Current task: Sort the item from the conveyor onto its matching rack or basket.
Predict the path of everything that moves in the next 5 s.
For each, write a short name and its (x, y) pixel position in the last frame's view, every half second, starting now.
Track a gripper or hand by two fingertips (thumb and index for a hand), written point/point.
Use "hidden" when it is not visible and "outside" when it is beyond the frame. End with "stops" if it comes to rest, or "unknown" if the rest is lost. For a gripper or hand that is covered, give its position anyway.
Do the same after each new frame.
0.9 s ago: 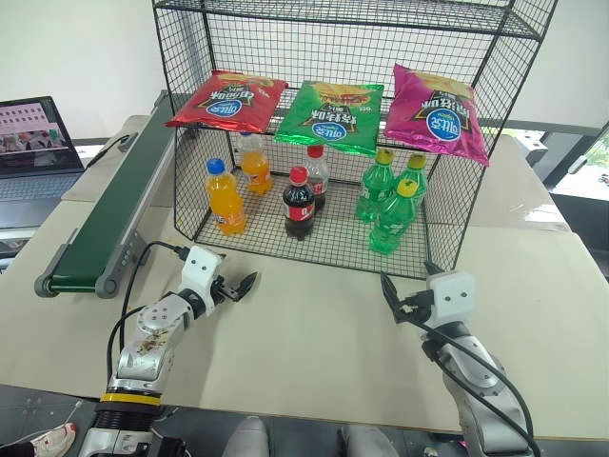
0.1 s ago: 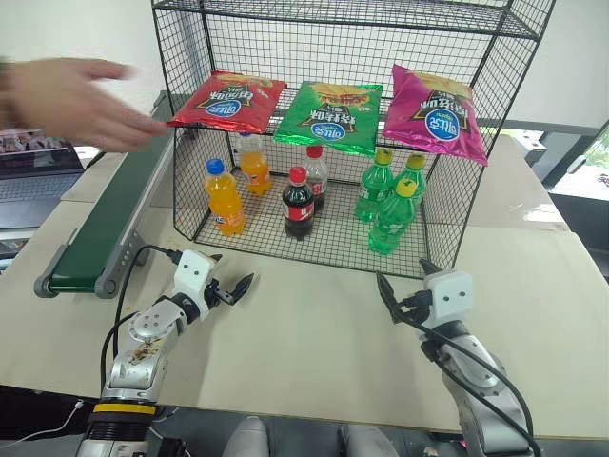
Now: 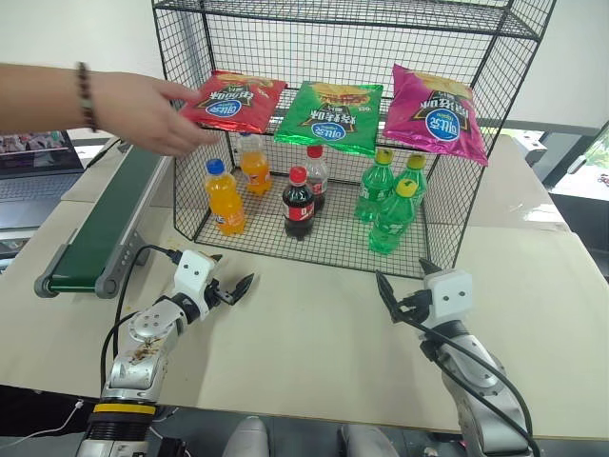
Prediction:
red chip bag: (229, 101) (40, 81) (164, 100) (145, 123) (129, 147) (118, 171) (96, 207) (75, 250) (114, 203) (166, 134) (219, 65)
left gripper: (254, 273)/(223, 255) (253, 271)/(222, 252) (249, 269)/(218, 252) (210, 275)/(178, 269) (152, 275)/(128, 287) (50, 282)/(59, 311) (41, 274)/(56, 304) (37, 263)/(55, 296) (86, 194)/(97, 228) (148, 110)/(152, 143) (211, 26)/(206, 59)
right gripper: (376, 270)/(420, 258) (374, 270)/(417, 259) (372, 268)/(415, 256) (347, 268)/(382, 241) (317, 268)/(341, 222) (291, 287)/(298, 228) (282, 287)/(285, 221) (281, 285)/(285, 219) (288, 265)/(301, 204) (297, 241)/(322, 185) (306, 216)/(344, 167)
human hand: (203, 96)/(219, 139) (13, 63)/(23, 83) (139, 99)/(160, 114) outside outside outside outside outside outside outside outside

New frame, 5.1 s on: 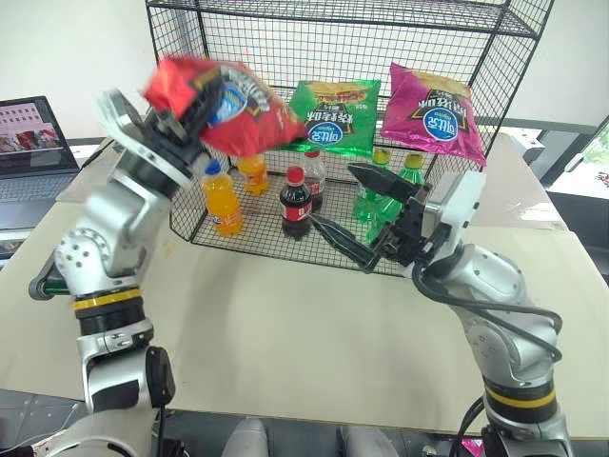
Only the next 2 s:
red chip bag: (226, 105) (225, 97) (223, 89) (226, 97) (226, 100)
left gripper: (222, 75)/(217, 101) (215, 75)/(212, 97) (207, 75)/(207, 92) (187, 59)/(191, 104) (210, 203)/(175, 207)
right gripper: (309, 214)/(347, 166) (308, 197)/(352, 148) (307, 179)/(356, 130) (307, 184)/(356, 136) (340, 247)/(380, 217)

